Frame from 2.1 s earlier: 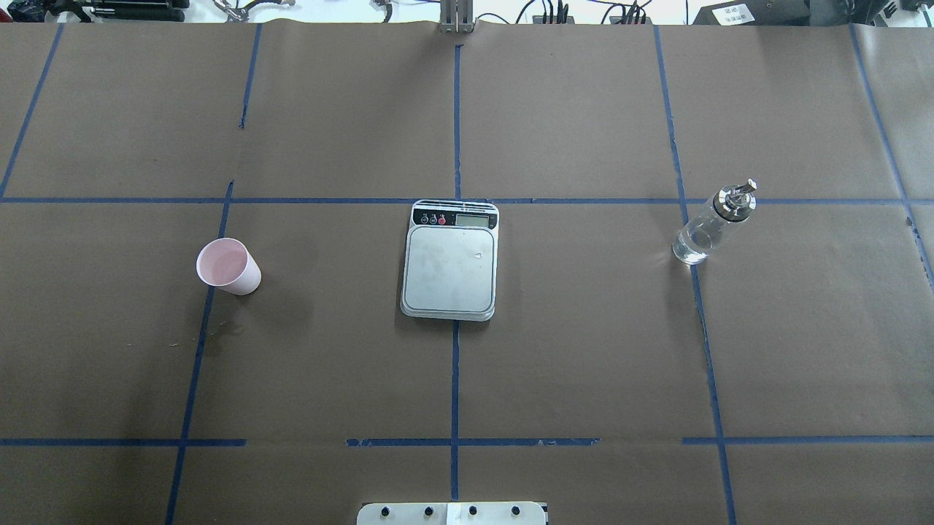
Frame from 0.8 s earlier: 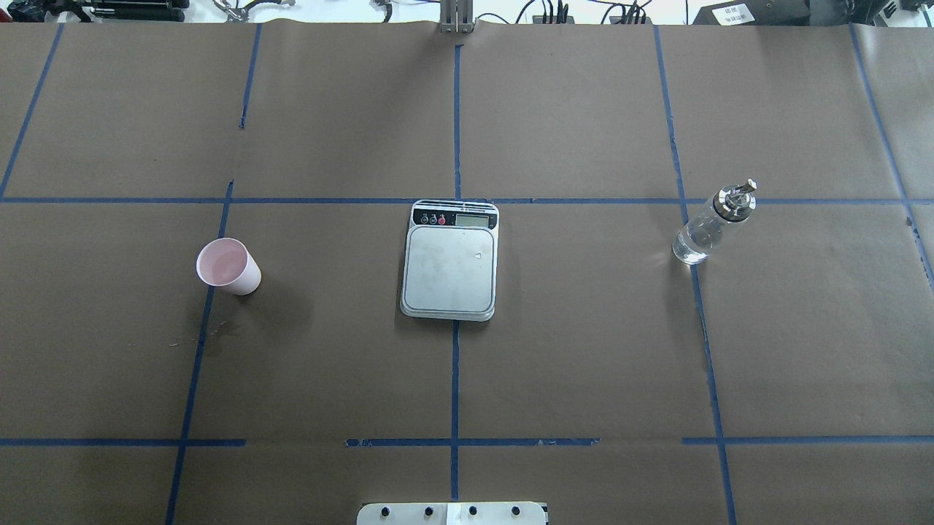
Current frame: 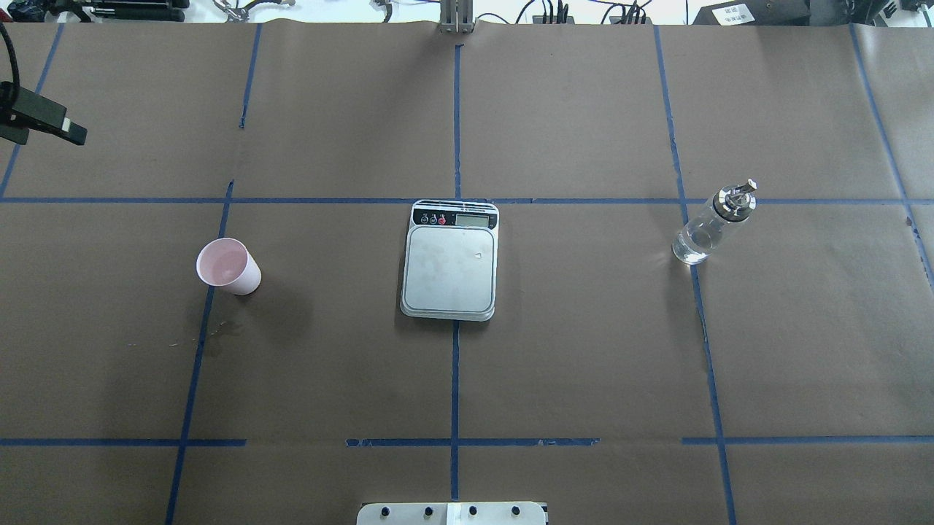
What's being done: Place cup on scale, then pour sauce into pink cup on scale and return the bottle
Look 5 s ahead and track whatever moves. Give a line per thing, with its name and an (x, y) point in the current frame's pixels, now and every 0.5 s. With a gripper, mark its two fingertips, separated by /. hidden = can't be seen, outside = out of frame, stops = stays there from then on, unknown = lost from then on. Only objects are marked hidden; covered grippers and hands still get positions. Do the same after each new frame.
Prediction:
pink cup: (229, 267) (229, 267) (229, 267) (229, 267) (229, 267) (230, 268) (230, 269) (238, 263) (307, 235) (412, 195) (457, 217)
robot's left gripper: (30, 138)/(83, 140) (109, 168)/(166, 166) (130, 215)/(187, 206) (160, 259)/(214, 245) (168, 270)/(222, 257) (176, 281)/(230, 269) (198, 279)/(219, 275) (212, 274)/(214, 274) (268, 240)/(270, 239) (383, 205)/(384, 204) (433, 229)/(435, 228)

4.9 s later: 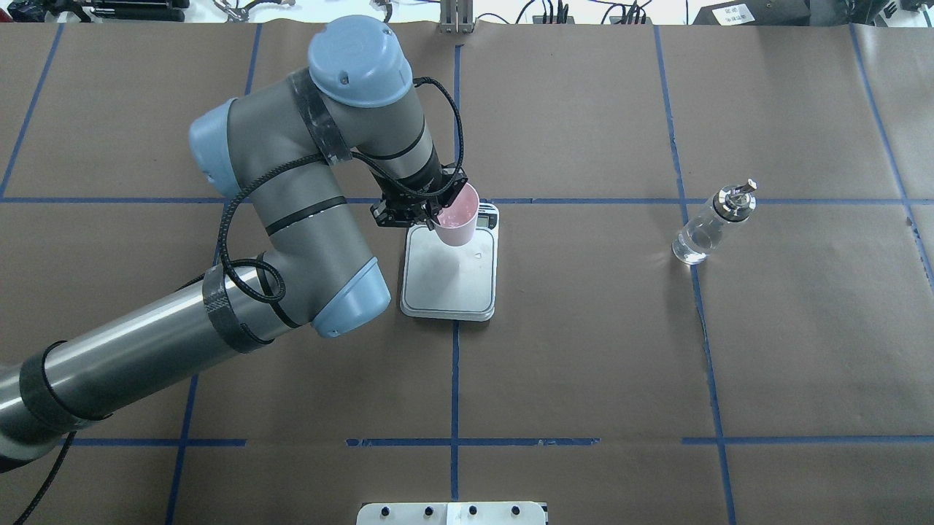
pink cup: (455, 213) (462, 237) (452, 247) stops
robot's left gripper: (430, 224)/(432, 223) (439, 247)/(441, 246) (428, 254)/(430, 254) (411, 254)/(437, 241) (346, 246)/(404, 221) (245, 210)/(312, 193) (205, 206)/(274, 191) (130, 198)/(201, 192) (74, 181)/(148, 185) (64, 182)/(137, 188) (63, 182)/(136, 189)
robot's right gripper: outside outside (910, 148)/outside (891, 153)/outside (818, 184)/(889, 194) (744, 234)/(811, 241) (737, 254)/(798, 254) (726, 253)/(784, 250) (720, 254)/(776, 249) (700, 244)/(756, 239) (705, 247)/(762, 242)

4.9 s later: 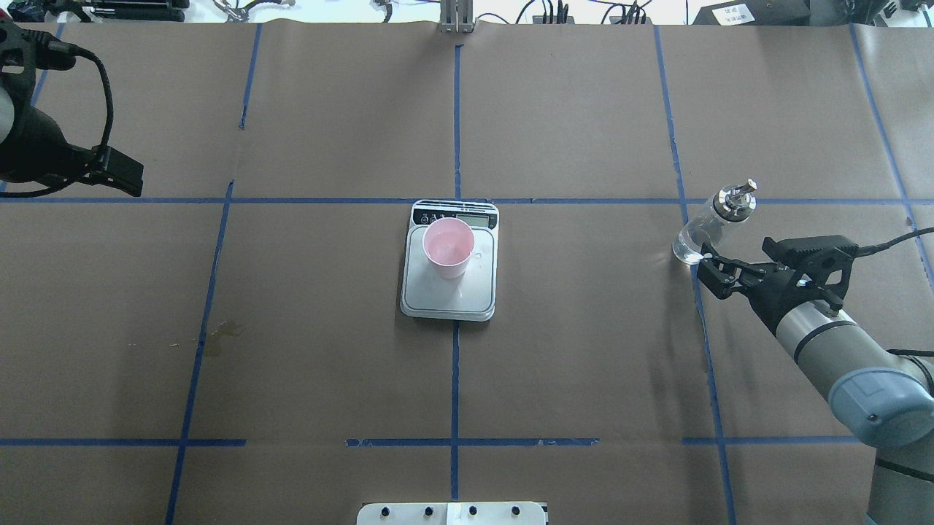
clear glass bottle with metal spout: (712, 225) (712, 225) (712, 225) (712, 225) (712, 225) (712, 225) (712, 224) (714, 214) (732, 175) (737, 149) (729, 139)
robot's left gripper: (63, 182)/(136, 189) (64, 182)/(138, 189) (65, 182)/(138, 189) (66, 182)/(139, 189) (69, 181)/(142, 188) (70, 181)/(143, 187) (70, 180)/(143, 187) (70, 179)/(143, 186) (69, 178)/(142, 184) (66, 174)/(139, 181) outside/(63, 165)
robot's right gripper: (704, 246)/(761, 241) (693, 249)/(748, 244) (687, 250)/(739, 244) (682, 246)/(735, 239) (686, 242)/(739, 234) (681, 230)/(735, 223) (682, 226)/(734, 219) (686, 208)/(723, 202) (701, 180)/(742, 165) (704, 159)/(749, 141) (704, 155)/(748, 130)

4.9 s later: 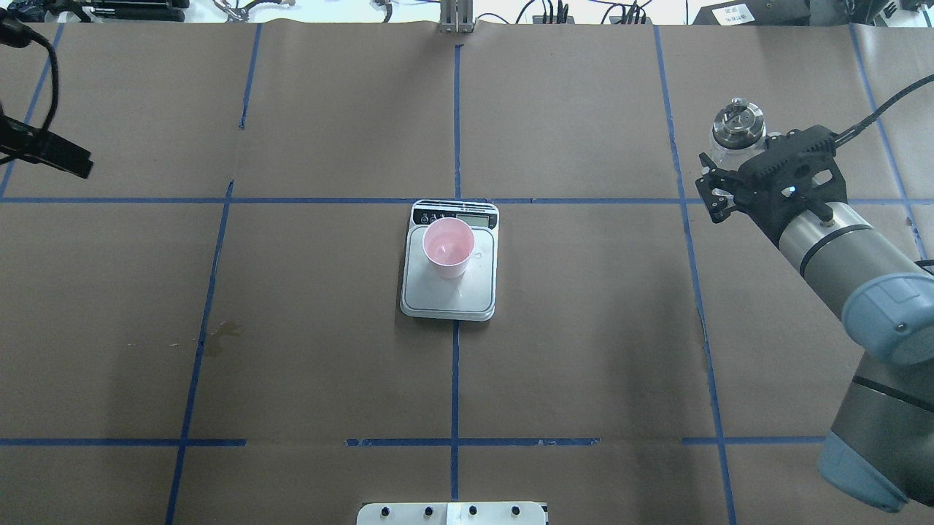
clear glass bottle with metal spout: (733, 141) (702, 132) (641, 144) (609, 154) (591, 155) (565, 163) stops
robot's left gripper: (11, 146)/(84, 169) outside outside outside outside outside outside outside outside outside outside
robot's right gripper: (704, 156)/(748, 132) (688, 137)/(731, 106) (626, 152)/(663, 121) (594, 157)/(623, 129) (579, 156)/(600, 129) (560, 164)/(572, 141) (562, 170)/(571, 149) (564, 166)/(567, 146) stops

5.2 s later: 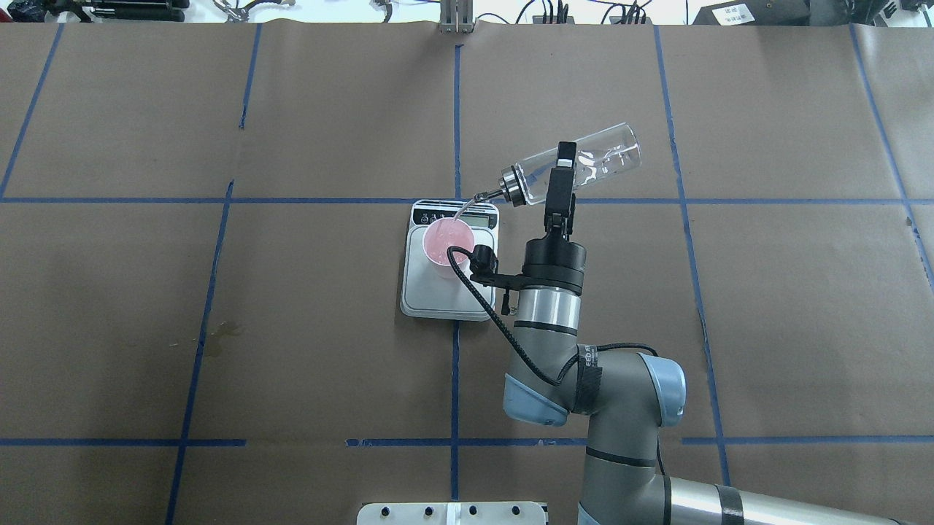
clear glass bottle with metal spout: (569, 163) (568, 175) (570, 183) (574, 188) (562, 189) (553, 190) (575, 197) (607, 203) (685, 202) (727, 203) (728, 213)
robot's right gripper: (567, 164)/(567, 144) (566, 171)/(566, 153) (567, 183)/(573, 165) (567, 184)/(578, 167) (557, 185)/(573, 166) (541, 187)/(569, 166) (547, 192)/(584, 176) (582, 194)/(625, 182) (670, 197)/(712, 194) (701, 199)/(740, 203) (703, 208)/(741, 212)

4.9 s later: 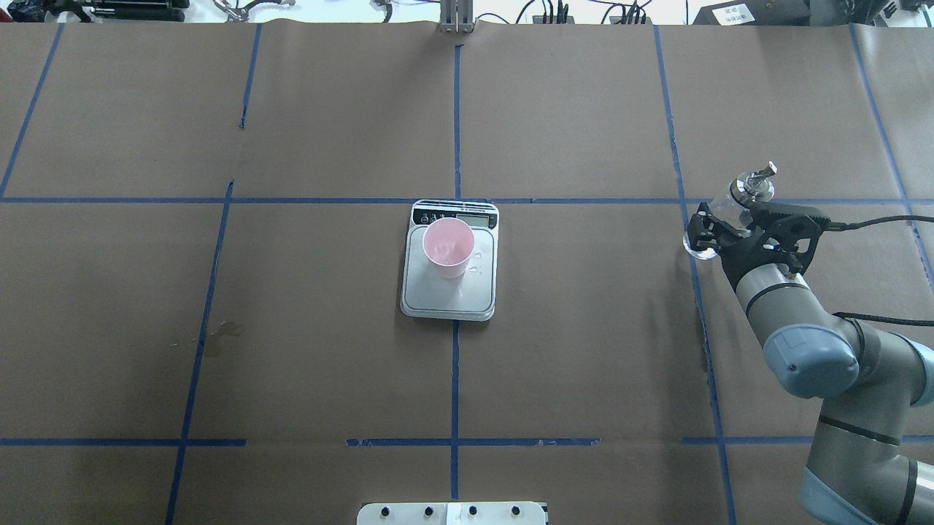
clear glass bottle with metal spout: (728, 213) (727, 216) (723, 222) (719, 228) (718, 232) stops
robot's right gripper: (702, 207)/(741, 211) (705, 211)/(744, 215) (696, 217)/(736, 220) (695, 220)/(734, 224) (687, 221)/(740, 226) (686, 223)/(742, 228) (691, 245)/(749, 247) (729, 267)/(792, 267) (776, 249)/(852, 248) (869, 196)/outside outside

